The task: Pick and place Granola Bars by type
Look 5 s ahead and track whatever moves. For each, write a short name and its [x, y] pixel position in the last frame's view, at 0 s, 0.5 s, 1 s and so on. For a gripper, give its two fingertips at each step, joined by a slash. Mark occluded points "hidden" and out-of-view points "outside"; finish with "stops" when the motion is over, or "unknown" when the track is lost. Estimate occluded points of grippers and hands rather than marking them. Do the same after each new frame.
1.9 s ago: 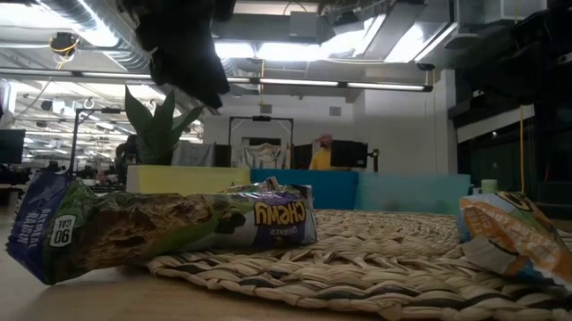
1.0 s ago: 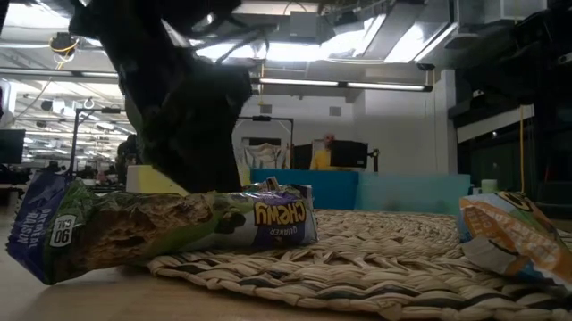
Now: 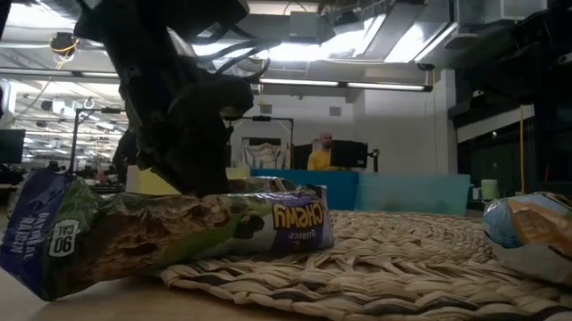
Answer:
brown and silver granola bar: [245, 190] [274, 137] [304, 82] [284, 28] [250, 25] [227, 41] [216, 97] [206, 139] hidden hidden hidden
robot's left gripper: [219, 214]/[224, 213] [258, 151]/[262, 150] [291, 95]/[295, 94] [268, 21]/[271, 18] [222, 6]/[225, 4] [207, 54]/[210, 53] [216, 110]/[218, 110] [200, 149]/[203, 148] [199, 184]/[202, 183] [200, 193]/[204, 193] [213, 175]/[220, 173]

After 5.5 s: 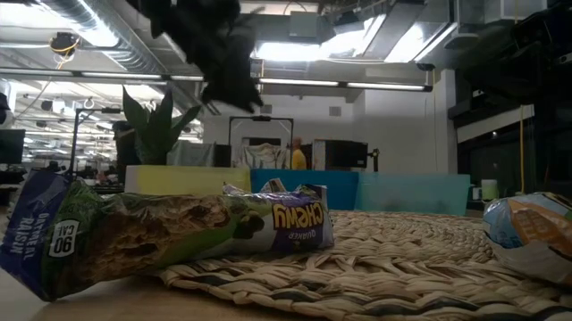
green and purple Chewy granola bar: [164, 234] [164, 234] [164, 234] [164, 234] [164, 234] [164, 234] [166, 234] [183, 227] [193, 222] [241, 102] hidden
robot's left gripper: [255, 111]/[261, 105] [286, 38]/[290, 25] outside outside outside [187, 3]/outside [202, 211]/[119, 194] [205, 240]/[160, 247] [188, 242]/[181, 243] [218, 86]/[215, 82] outside

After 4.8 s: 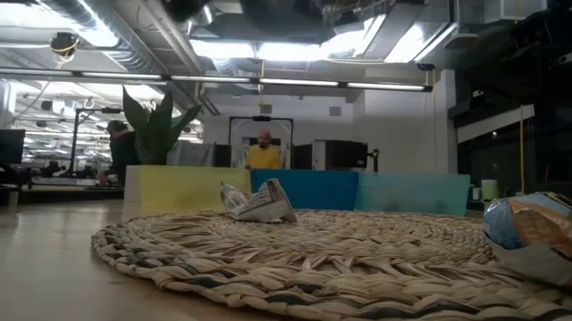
green and purple Chewy granola bar: [277, 13] hidden hidden hidden [297, 17] [286, 40] [287, 54] [286, 82] [289, 118] [286, 145] [278, 167]
robot's left gripper: outside outside outside outside [291, 12]/[291, 11] [283, 35]/[284, 34] [285, 48]/[285, 47] [285, 80]/[286, 80] [289, 114]/[290, 113] [289, 147]/[290, 146] [281, 171]/[281, 171]

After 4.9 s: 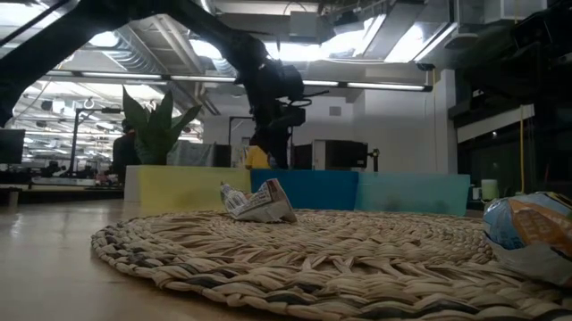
robot's left gripper: [283, 169]/[283, 169] [278, 176]/[278, 176] [281, 184]/[283, 184] [283, 168]/[287, 167] [304, 119]/[308, 116] [314, 21]/[315, 10] outside outside [263, 83]/[238, 72] [259, 150]/[233, 148] [253, 187]/[232, 189]

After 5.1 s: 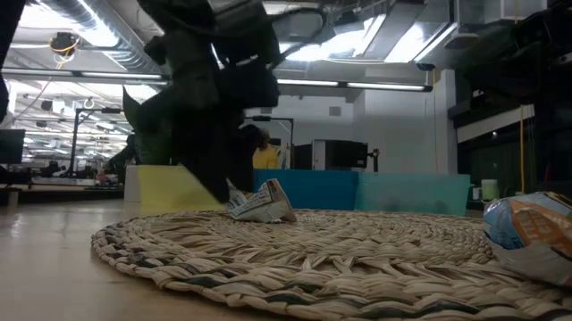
white-wrapped granola bar: [259, 203] [271, 202] [266, 201] [282, 106] [273, 11] hidden hidden hidden [248, 97] [242, 116] [234, 145]
orange and blue granola bar: [536, 236] [543, 231] [533, 225] stops
round woven placemat: [341, 259] [352, 257] [349, 250] stops
robot's left gripper: [247, 200]/[225, 201] [239, 220]/[224, 222] [225, 211]/[222, 211] [246, 125]/[245, 125] [245, 32]/[245, 32] [242, 2]/[242, 2] outside [241, 33]/[242, 33] [237, 89]/[238, 89] [221, 117]/[222, 117] [212, 147]/[213, 147]

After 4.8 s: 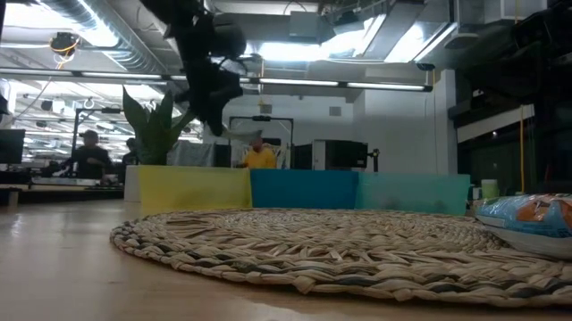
white-wrapped granola bar: [237, 135] [229, 160] hidden hidden hidden hidden hidden hidden hidden hidden hidden
robot's left gripper: [216, 135]/[217, 135] [207, 161]/[208, 161] [206, 165]/[206, 165] [204, 164]/[208, 165] [230, 139]/[235, 138] [288, 64]/[292, 61] outside outside outside outside outside
robot's right gripper: [466, 73]/[464, 74] [466, 73]/[464, 74] [466, 73]/[464, 74] [466, 73]/[464, 74] [466, 73]/[464, 74] [466, 73]/[464, 74] [466, 73]/[464, 74] [466, 73]/[464, 74] [455, 79]/[454, 80] [452, 60]/[451, 62] outside/[471, 3]

